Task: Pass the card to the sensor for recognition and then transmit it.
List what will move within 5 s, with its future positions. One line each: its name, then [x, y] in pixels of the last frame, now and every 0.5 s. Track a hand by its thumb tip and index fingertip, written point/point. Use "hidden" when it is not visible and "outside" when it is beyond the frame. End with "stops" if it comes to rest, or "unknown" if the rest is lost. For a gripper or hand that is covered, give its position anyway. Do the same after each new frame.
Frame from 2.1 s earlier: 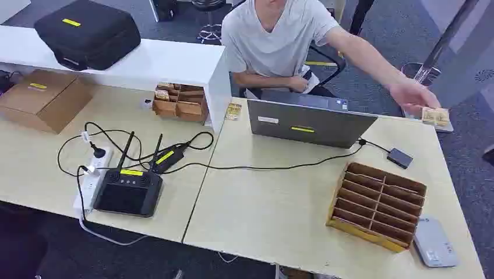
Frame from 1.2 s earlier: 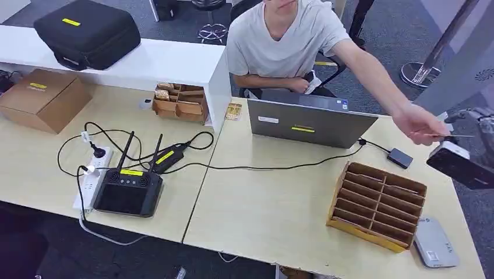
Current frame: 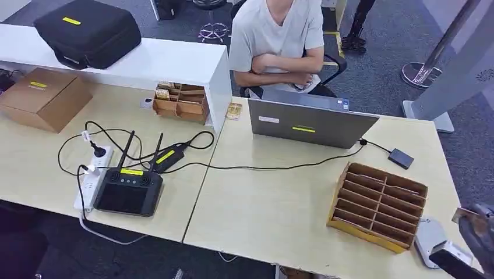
tan printed card: [469, 218] [464, 247] [456, 239] [449, 235] [444, 235] [439, 235] [440, 235] [441, 235] [452, 200] [458, 151] [455, 82]
robot hand: [464, 220]/[469, 210] [460, 250]/[465, 240] [450, 241]/[455, 231] [443, 236]/[447, 226] [437, 236]/[442, 226] [432, 237]/[437, 226] [433, 237]/[438, 226] [433, 237]/[438, 226] [446, 202]/[451, 192] [453, 154]/[457, 143] [449, 86]/[455, 74]
human hand on the right: [259, 59]/[255, 72] outside outside outside outside outside outside [281, 31]/[278, 35] [275, 13]/[272, 13] [298, 22]/[304, 21] [363, 72]/[393, 75]
human hand on the left: [311, 76]/[308, 83] outside outside outside outside [304, 68]/[302, 76] stops

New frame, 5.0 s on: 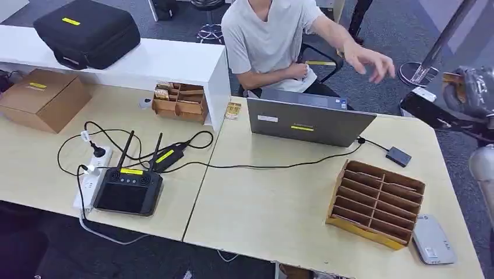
tan printed card: [455, 82] [417, 64] [331, 59] [250, 94] [234, 105] [233, 108] stops
robot hand: [449, 86]/[455, 74] [413, 70]/[419, 56] [421, 73]/[413, 41] [406, 127]/[408, 74] [390, 178]/[400, 123] [375, 225]/[390, 172] [360, 272]/[380, 222] [344, 269]/[365, 219] [349, 259]/[366, 211] [355, 250]/[372, 204] [346, 244]/[363, 199]
human hand on the right: [363, 72]/[393, 75] [406, 76]/[411, 70] [328, 59]/[325, 65] [251, 86]/[247, 93] [234, 97]/[230, 104] [232, 101]/[229, 109] [230, 106]/[227, 114] [232, 100]/[230, 108] [242, 76]/[241, 86] [252, 54]/[250, 65] outside

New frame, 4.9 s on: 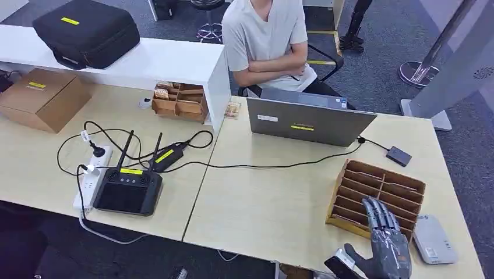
yellow printed card: hidden hidden hidden hidden [353, 228] [357, 226] [391, 166] [405, 119] [400, 90] [347, 80] [238, 97]
robot hand: [347, 245]/[364, 200] [340, 240]/[356, 194] [346, 236]/[355, 205] [352, 232]/[354, 216] [358, 228]/[356, 220] [363, 225]/[362, 217] [401, 166]/[398, 157] [415, 120]/[413, 110] [408, 93]/[409, 81] [404, 93]/[412, 54] [418, 95]/[438, 52]
human hand on the right: outside outside outside outside outside outside [303, 50]/[293, 59] [331, 58]/[322, 67] [376, 70]/[369, 80] [359, 76]/[362, 83] [242, 86]/[240, 93]

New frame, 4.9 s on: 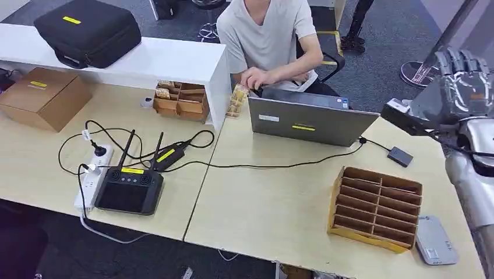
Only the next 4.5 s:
yellow printed card: [239, 95] [234, 106] [233, 108] stops
human hand on the right: [244, 82]/[242, 89] [235, 99]/[231, 109] [231, 100]/[228, 111] [229, 94]/[226, 104] [232, 54]/[229, 57] [236, 13]/[232, 10] [234, 6]/[231, 1] [232, 6]/[228, 1] stops

